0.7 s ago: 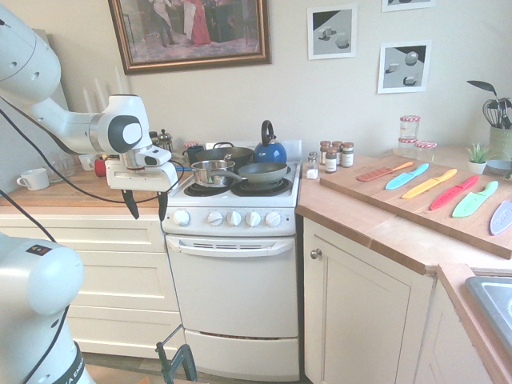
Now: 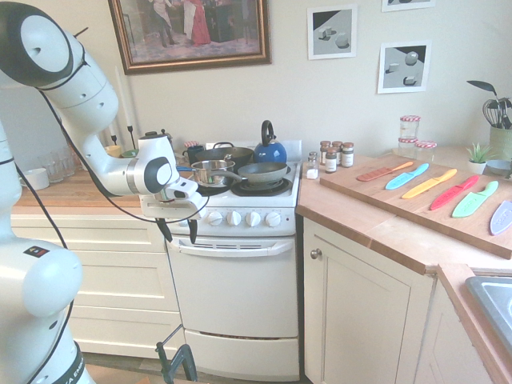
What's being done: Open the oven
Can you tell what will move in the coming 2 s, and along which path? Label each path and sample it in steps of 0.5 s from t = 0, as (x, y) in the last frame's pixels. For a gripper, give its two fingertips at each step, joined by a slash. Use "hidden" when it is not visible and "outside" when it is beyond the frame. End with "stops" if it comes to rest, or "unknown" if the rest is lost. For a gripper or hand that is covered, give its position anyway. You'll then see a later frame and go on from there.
white oven door: (235, 286) (235, 286) (235, 287) (234, 291) (227, 307)
robot gripper: (170, 242)/(193, 243) (194, 239)/(214, 242) (204, 248)/(226, 250) (211, 265)/(234, 266) (214, 315)/(241, 315)

